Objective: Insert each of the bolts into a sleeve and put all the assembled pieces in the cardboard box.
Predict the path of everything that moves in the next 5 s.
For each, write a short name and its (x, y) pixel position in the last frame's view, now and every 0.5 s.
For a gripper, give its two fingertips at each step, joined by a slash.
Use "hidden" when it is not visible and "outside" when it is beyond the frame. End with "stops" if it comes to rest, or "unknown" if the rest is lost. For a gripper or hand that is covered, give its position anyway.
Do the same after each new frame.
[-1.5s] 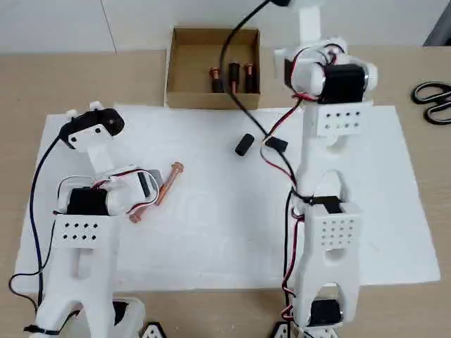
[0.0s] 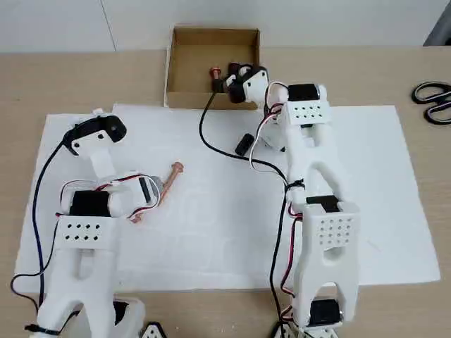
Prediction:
copper bolt: (168, 184) (168, 184) (168, 184) (168, 184) (168, 184) (168, 184) (168, 184) (169, 182) (172, 171) (174, 143) (174, 140)
black sleeve: (276, 144) (279, 145) (282, 146) (289, 144) (300, 140) (303, 141) (303, 143) (304, 144) (304, 144) (304, 144) hidden
left gripper: (134, 187)/(161, 180) (134, 187)/(161, 180) (134, 187)/(161, 180) (142, 181)/(169, 178) (156, 172)/(183, 176) (160, 173)/(185, 180) (160, 177)/(185, 184) (164, 177)/(180, 183) (168, 169)/(177, 172) (170, 138)/(179, 141) (170, 137)/(180, 139)
right gripper: (270, 148)/(282, 132) (273, 148)/(283, 135) (276, 148)/(284, 138) (284, 146)/(290, 137) (294, 143)/(300, 133) (296, 144)/(303, 134) (297, 146)/(303, 136) (297, 146)/(304, 137) (298, 146)/(304, 137) (296, 148)/(303, 139) (287, 156)/(296, 149)

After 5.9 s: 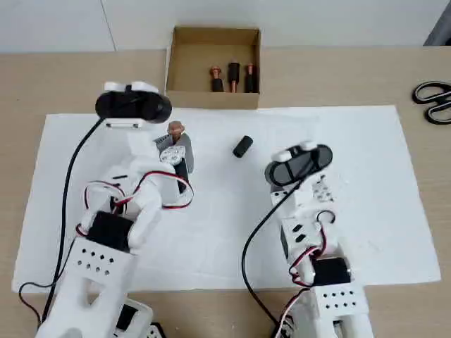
copper bolt: (176, 134) (194, 134) (203, 136) (207, 131) (218, 130) (229, 134) (230, 137) (229, 139) (228, 141) (229, 150) (232, 161)
left gripper: (171, 135)/(183, 134) (189, 135)/(200, 134) (197, 137)/(209, 136) (202, 133)/(215, 131) (212, 132)/(226, 130) (223, 135)/(236, 134) (224, 139)/(238, 137) (223, 140)/(236, 139) (222, 143)/(236, 141) (224, 152)/(237, 150) (225, 163)/(238, 161)
right gripper: (271, 171)/(283, 168) (242, 186)/(254, 180) (228, 185)/(243, 180) (226, 181)/(242, 175) stops

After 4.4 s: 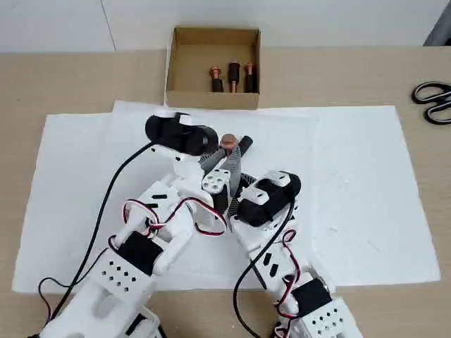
copper bolt: (229, 147) (231, 159) (233, 166) (234, 172) (236, 178) (240, 182) hidden hidden hidden hidden hidden
left gripper: (223, 149)/(237, 147) (225, 161)/(238, 159) (220, 163)/(240, 164) (214, 162)/(243, 167) (165, 164)/(199, 168) (75, 177)/(109, 173) (78, 207)/(111, 205) stops
right gripper: (228, 180)/(241, 173) (228, 181)/(242, 173) (229, 181)/(243, 174) (229, 182)/(243, 174) (230, 184)/(245, 176) (236, 174)/(251, 167) (251, 118)/(265, 113) (229, 96)/(243, 91) (208, 74)/(221, 69) (197, 68)/(215, 63) (195, 64)/(220, 57)

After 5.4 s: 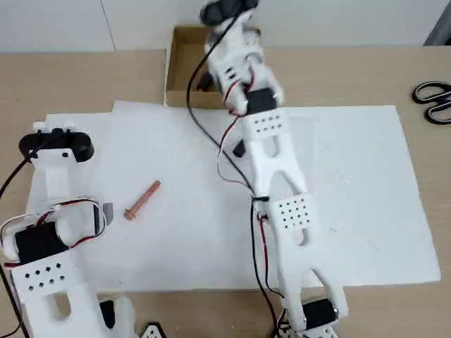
black sleeve: (243, 146) (243, 146) (243, 146) (243, 146) (243, 146) (246, 149) (256, 153) (268, 127) (270, 130) (271, 132) (273, 134)
left gripper: (78, 207)/(111, 205) (78, 207)/(111, 205) (78, 207)/(111, 205) (78, 207)/(111, 205) (80, 210)/(113, 209) (80, 210)/(113, 210) (80, 210)/(113, 210) (101, 193)/(135, 192) (109, 196)/(139, 197) (118, 199)/(143, 202) (127, 201)/(147, 208)
right gripper: (208, 39)/(233, 32) (234, 68)/(253, 54) (242, 95)/(266, 88) (238, 125)/(261, 130) (230, 142)/(254, 148) (238, 145)/(253, 148) (249, 149)/(264, 150) (261, 126)/(276, 125) (262, 128)/(277, 127) (264, 131)/(278, 130) (265, 133)/(280, 132)

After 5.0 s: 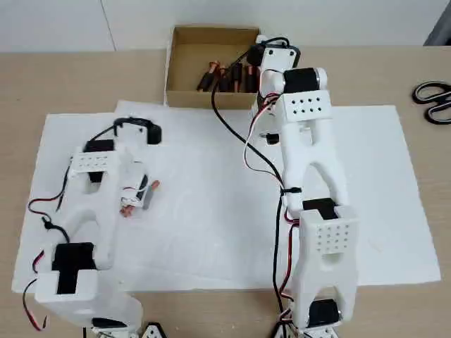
copper bolt: (140, 199) (144, 189) (148, 170) (162, 176) (164, 172) (164, 172) (164, 172) (164, 172) (164, 172) (167, 169) (171, 165)
left gripper: (127, 201)/(147, 208) (139, 189)/(147, 194) (144, 166)/(147, 176) (157, 172)/(156, 182) (154, 159)/(157, 174) (141, 139)/(161, 147) (134, 149)/(156, 140) (148, 175)/(160, 158) (154, 177)/(160, 165) (158, 172)/(164, 163) (162, 166)/(169, 158)

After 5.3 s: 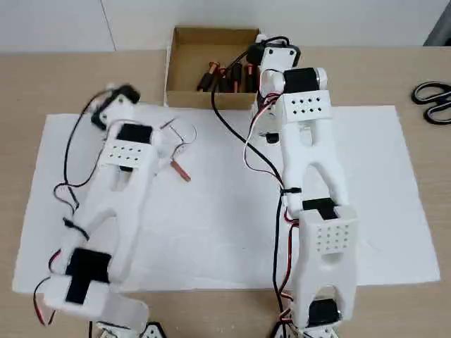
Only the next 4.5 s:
copper bolt: (173, 163) (163, 175) (154, 187) (152, 189) (152, 188) (152, 188) (151, 188) (151, 188) (150, 171) (137, 145)
black sleeve: (273, 134) (273, 134) (273, 134) (273, 134) (273, 134) (273, 134) (273, 134) (273, 134) hidden (297, 71)
left gripper: (165, 162)/(173, 156) (158, 170)/(167, 167) (152, 177)/(161, 179) (150, 179)/(160, 182) (149, 178)/(163, 182) (147, 175)/(165, 178) (148, 175)/(163, 178) (150, 176)/(160, 178) (149, 157)/(158, 160) (136, 132)/(146, 134)
right gripper: (265, 133)/(280, 132) (265, 133)/(280, 132) (265, 133)/(280, 132) (265, 133)/(280, 132) (265, 133)/(280, 132) (265, 133)/(280, 132) (265, 133)/(280, 132) (265, 133)/(280, 132) (268, 115)/(282, 113) (280, 88)/(297, 84)

